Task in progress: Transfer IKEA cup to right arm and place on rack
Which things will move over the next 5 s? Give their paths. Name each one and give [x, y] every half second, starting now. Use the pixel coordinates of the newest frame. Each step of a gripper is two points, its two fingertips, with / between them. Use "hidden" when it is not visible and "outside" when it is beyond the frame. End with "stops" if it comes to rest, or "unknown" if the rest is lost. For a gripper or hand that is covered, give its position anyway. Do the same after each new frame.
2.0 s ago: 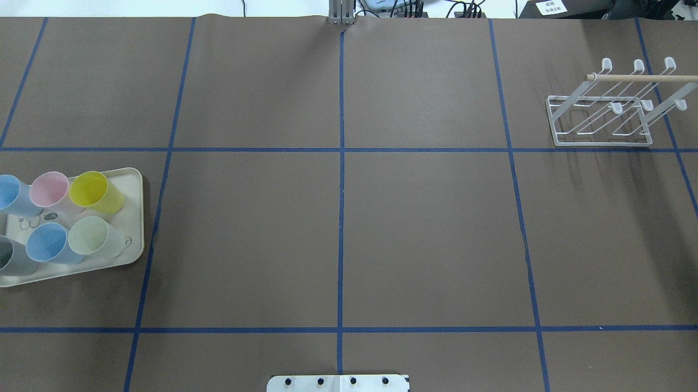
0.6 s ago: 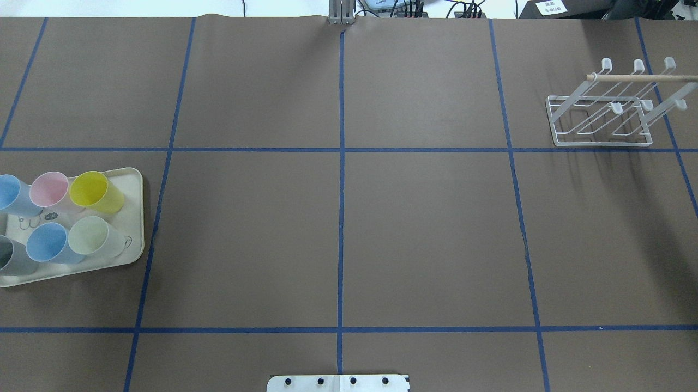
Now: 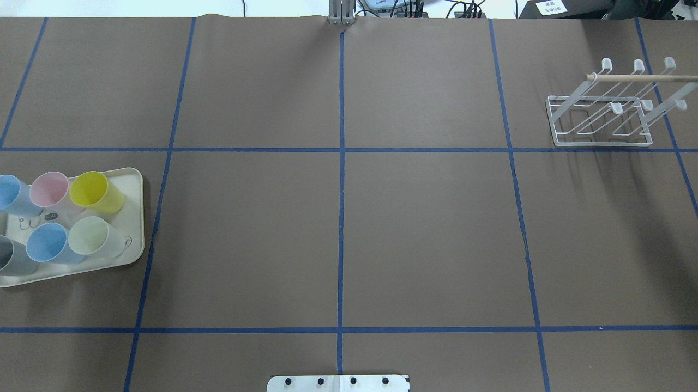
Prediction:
grey cup: [13, 257] [13, 257] [13, 257] [13, 257] [12, 257] [4, 254] hidden hidden hidden [128, 79] [211, 74]
robot's left gripper: outside outside outside outside outside outside outside outside outside [114, 93]/[115, 92] [218, 95]/[219, 94]
robot's right gripper: outside outside outside outside outside outside outside [630, 70]/[671, 73] [550, 47]/[592, 57] [475, 42]/[513, 59] [415, 33]/[441, 69]

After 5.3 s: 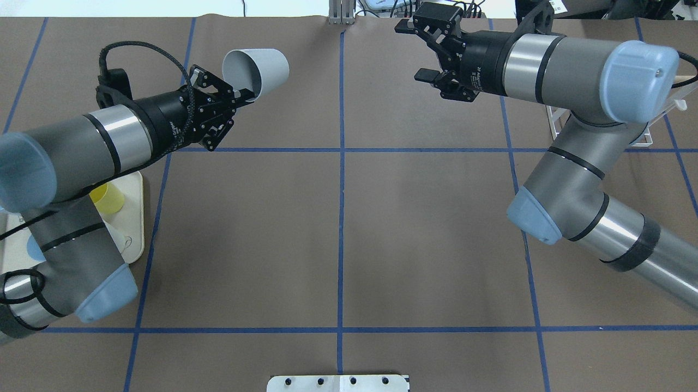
grey cup: [256, 72] [290, 67] [313, 72] [333, 79] [350, 87] [356, 90] [371, 81] [409, 58] [503, 30] [610, 24] hidden
robot's left gripper: [250, 95]/[250, 94] [290, 92]/[289, 90] [320, 98]/[320, 97] [336, 112]/[335, 111] [352, 115]/[351, 114] [361, 116]/[360, 114] [365, 117]/[362, 106] [363, 127]/[350, 83] [347, 131]/[338, 84] [343, 138]/[353, 97] [335, 146]/[354, 107]
robot's right gripper: [399, 29]/[418, 73] [374, 36]/[388, 84] [362, 47]/[377, 94] [360, 53]/[375, 99] [357, 54]/[373, 101] [349, 51]/[365, 98] [350, 57]/[362, 90] [401, 24]/[410, 58] outside/[509, 18] outside/[621, 8] outside

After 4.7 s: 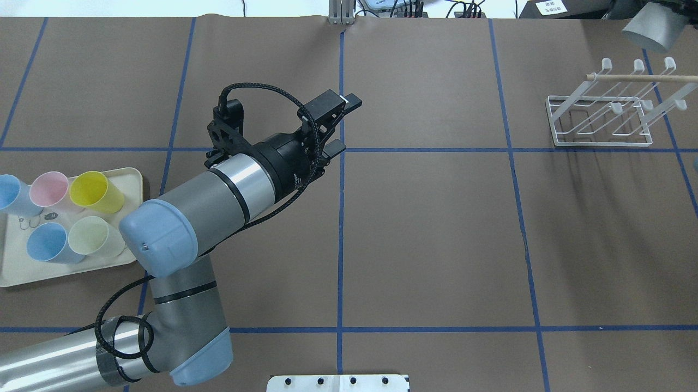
grey cup: [654, 26] hidden hidden hidden [694, 97] [690, 96] [684, 96] [674, 104] [664, 117] stops
robot's left gripper: [342, 141]/[357, 101] [329, 149]/[349, 111] [320, 155]/[340, 118] [316, 158]/[337, 122] [317, 160]/[337, 125] [316, 161]/[336, 126] [313, 163]/[333, 128] [310, 165]/[330, 130] [304, 162]/[325, 128] [210, 139]/[240, 107] [73, 144]/[114, 129]
robot's right gripper: outside/[668, 9] outside outside outside outside [689, 61]/outside [678, 63]/outside [669, 68]/outside [661, 68]/outside [662, 61]/outside [629, 50]/[663, 65]

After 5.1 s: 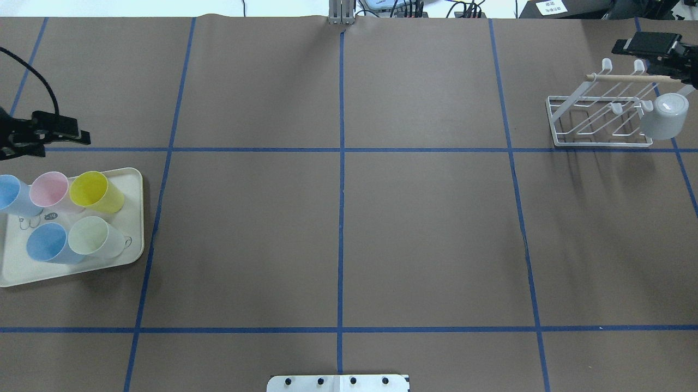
light blue cup: [55, 244] [55, 244] [55, 244] [55, 244] [54, 244] [52, 246] [25, 239] [10, 198] [26, 118] [73, 79] [149, 81]
robot's left gripper: [45, 151]/[87, 140] outside/[22, 191] outside/[23, 211] [6, 241]/[44, 236] [26, 249]/[44, 247] [33, 248]/[34, 248] outside outside outside [81, 77]/[82, 76] [214, 88]/[214, 87]
robot's right gripper: [614, 48]/[647, 66] [547, 63]/[576, 86] [520, 80]/[550, 102] [514, 86]/[544, 107] [511, 88]/[541, 109] [509, 87]/[539, 107] [506, 83]/[536, 103] [505, 83]/[535, 103] [502, 81]/[531, 101] [486, 62]/[512, 91] [468, 57]/[489, 93]

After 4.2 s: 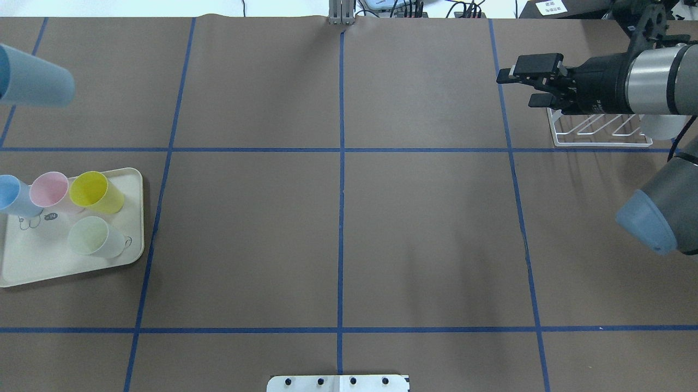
light blue cup: [34, 78] [111, 80] [187, 82] [259, 84] [274, 79] [289, 83] [306, 98] [320, 108] [328, 106] [348, 91] [431, 39]
robot's left gripper: [3, 96]/[3, 95] [157, 78]/[157, 77] [243, 97]/[243, 96] [256, 109]/[256, 108] [269, 102]/[269, 101] [289, 109]/[289, 108] [305, 125]/[305, 124] [321, 135]/[321, 134] [326, 135]/[325, 134] [328, 144]/[316, 115] [321, 152]/[313, 109]
robot's right gripper: [498, 77]/[527, 99] [477, 57]/[499, 90] [456, 59]/[475, 95] [395, 73]/[413, 111] [347, 78]/[364, 120] [330, 69]/[346, 114] [324, 68]/[341, 113] [321, 72]/[338, 116] [319, 78]/[334, 116] [341, 61]/[353, 93] [432, 4]/[443, 34]

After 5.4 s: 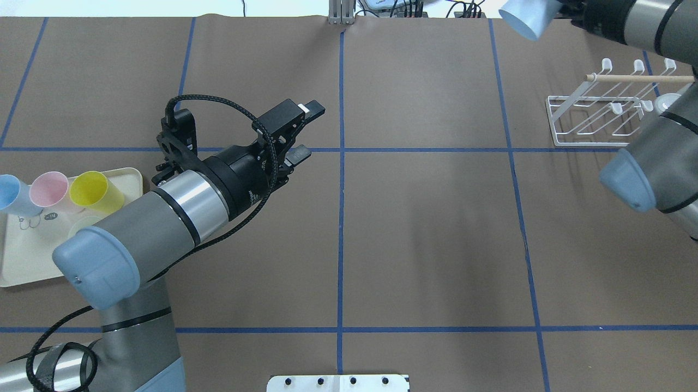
light blue cup: [530, 13] [633, 33] [659, 66] [667, 79] [664, 78] [667, 77] [667, 76] [662, 75] [656, 75] [652, 78] [650, 81]
robot's left gripper: [308, 147]/[320, 108] [278, 146]/[307, 114] [257, 147]/[294, 121] [254, 147]/[292, 122] [254, 150]/[292, 125] [255, 152]/[293, 126] [256, 153]/[294, 127] [256, 153]/[294, 128] [250, 156]/[288, 132] stops
robot's right gripper: outside/[544, 2] [634, 1]/[667, 12] [650, 57]/[689, 61] [644, 78]/[683, 79] [641, 75]/[681, 76] [644, 74]/[683, 74] [647, 73]/[687, 73] [642, 74]/[681, 74] [638, 72]/[676, 72] [632, 76]/[670, 76] [632, 80]/[670, 80]

